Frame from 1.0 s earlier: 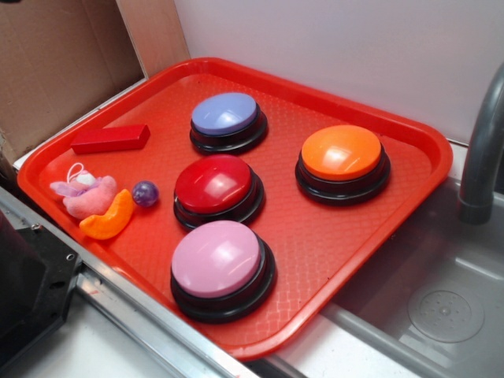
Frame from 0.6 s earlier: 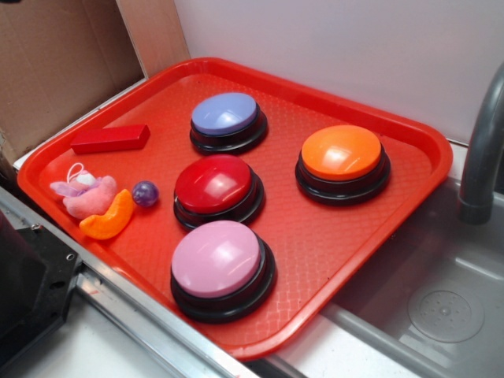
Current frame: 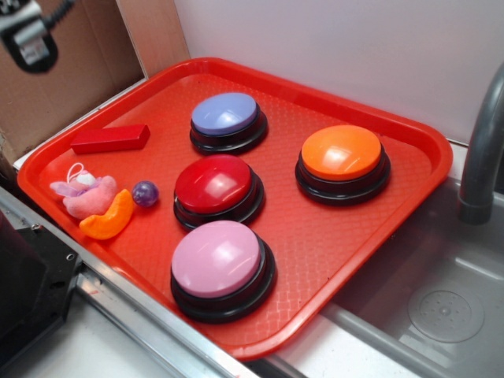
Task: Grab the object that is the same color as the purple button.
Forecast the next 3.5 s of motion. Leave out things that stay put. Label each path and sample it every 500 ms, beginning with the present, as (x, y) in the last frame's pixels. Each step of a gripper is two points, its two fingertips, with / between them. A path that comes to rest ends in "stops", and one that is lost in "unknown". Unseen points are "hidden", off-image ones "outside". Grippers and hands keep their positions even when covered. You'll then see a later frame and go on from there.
purple ball: (145, 194) (145, 194) (145, 194) (145, 194) (145, 194) (138, 163) (131, 132) (126, 108)
orange toy fruit slice: (109, 218) (109, 218) (109, 218) (109, 218) (109, 218) (119, 221) (129, 223) (137, 225)
robot's right gripper: (33, 36)/(53, 63) (108, 82)/(110, 118) (149, 133)/(148, 172) (159, 154)/(152, 195) (161, 174)/(154, 215) (163, 188)/(159, 221) (155, 174)/(156, 199) (126, 99)/(144, 112)

